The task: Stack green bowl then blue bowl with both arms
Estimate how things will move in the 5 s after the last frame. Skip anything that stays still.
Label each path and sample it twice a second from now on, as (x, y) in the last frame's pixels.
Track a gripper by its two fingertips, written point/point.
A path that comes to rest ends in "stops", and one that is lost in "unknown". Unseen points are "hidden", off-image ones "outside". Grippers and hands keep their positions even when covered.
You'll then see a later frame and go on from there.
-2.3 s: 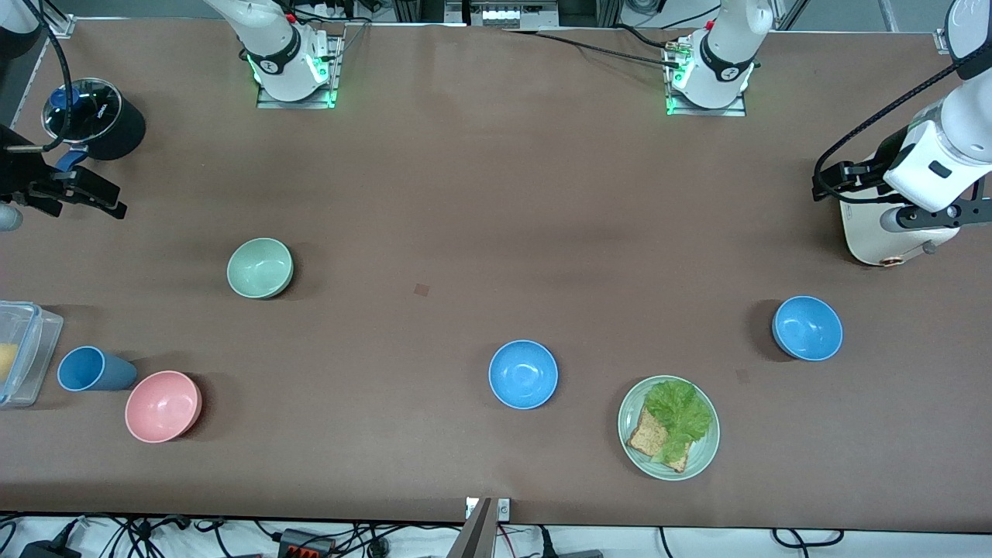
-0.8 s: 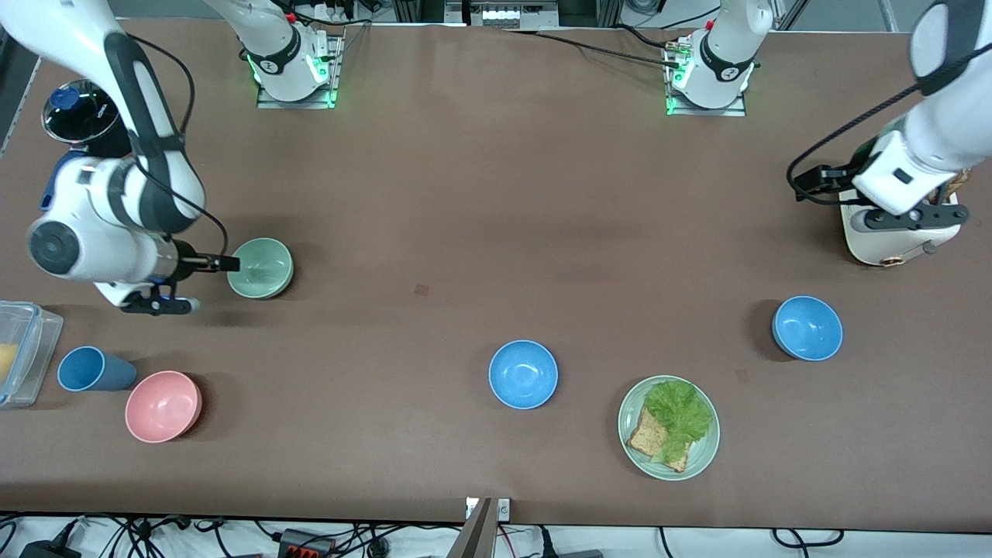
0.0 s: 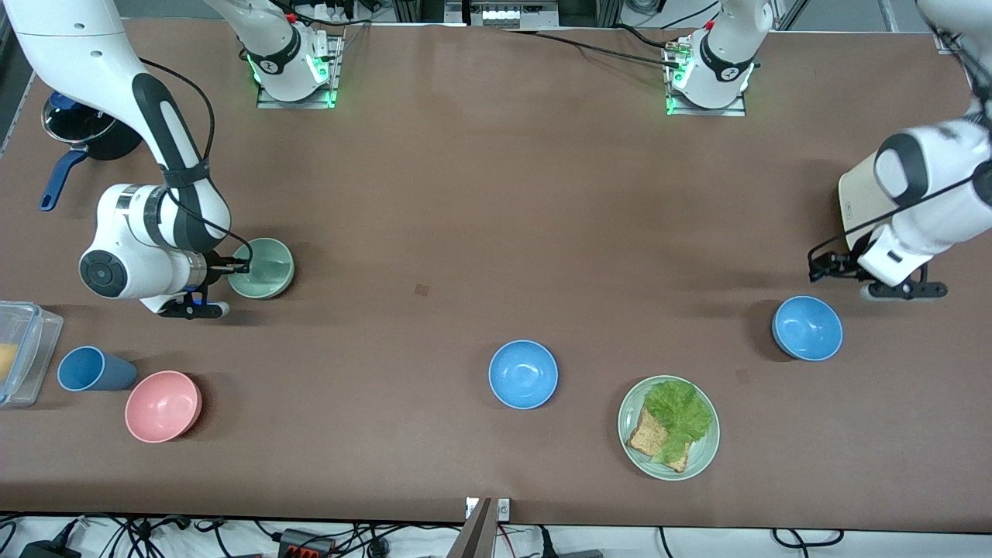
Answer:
green bowl: (260, 268) (339, 253) (417, 237) (496, 222) (508, 217) stops
blue bowl: (808, 329) (806, 326) (803, 323) (801, 321) (775, 296) (715, 259) (595, 215) (538, 187) (512, 184) (507, 197) (507, 208)
robot's left gripper: (812, 279)/(856, 278) (817, 313)/(858, 312) (819, 320)/(853, 320) (825, 324)/(828, 324) (800, 300)/(803, 301) (740, 261)/(742, 261) (624, 214)/(627, 213) (559, 176)/(561, 176) (539, 184)/(541, 184) (536, 198)/(538, 198) (540, 207)/(542, 207)
robot's right gripper: (232, 263)/(246, 263) (273, 266)/(275, 266) (378, 247)/(381, 247) (464, 223)/(466, 223) (477, 216)/(480, 216) (458, 229)/(491, 230) (335, 269)/(386, 277) (241, 290)/(293, 305) (117, 297)/(173, 308) (30, 265)/(89, 274) (26, 249)/(88, 252)

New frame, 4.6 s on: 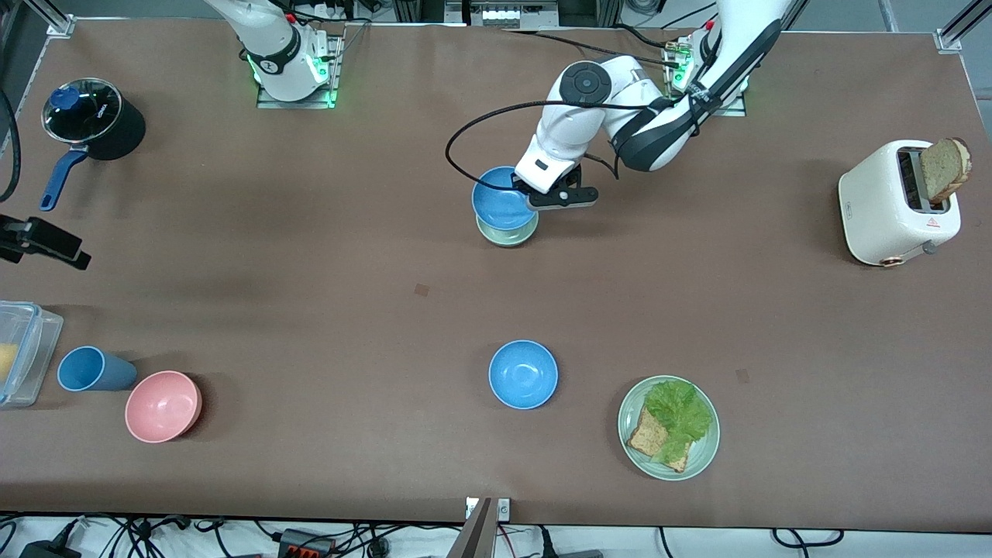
robot's left gripper: (533, 197)/(535, 197) (543, 212)/(545, 212) (532, 208)/(534, 207) (530, 212)/(542, 211) (548, 229)/(564, 226) (621, 240)/(645, 238) (680, 210)/(727, 212) (712, 205)/(770, 210) (721, 205)/(779, 213) (779, 201)/(841, 201) (821, 195)/(883, 188)
robot's right gripper: (23, 256)/(85, 263) (31, 247)/(93, 250) (45, 219)/(107, 222) (62, 196)/(121, 199) stops

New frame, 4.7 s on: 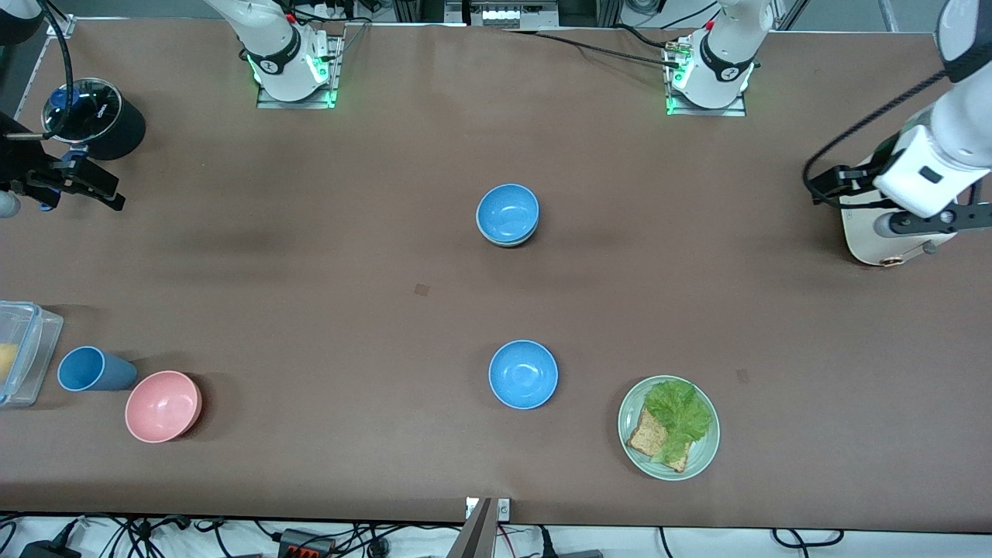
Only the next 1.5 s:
robot's left gripper: (814, 200)/(876, 194) (807, 187)/(867, 181) (805, 185)/(862, 181) (801, 183)/(859, 181)

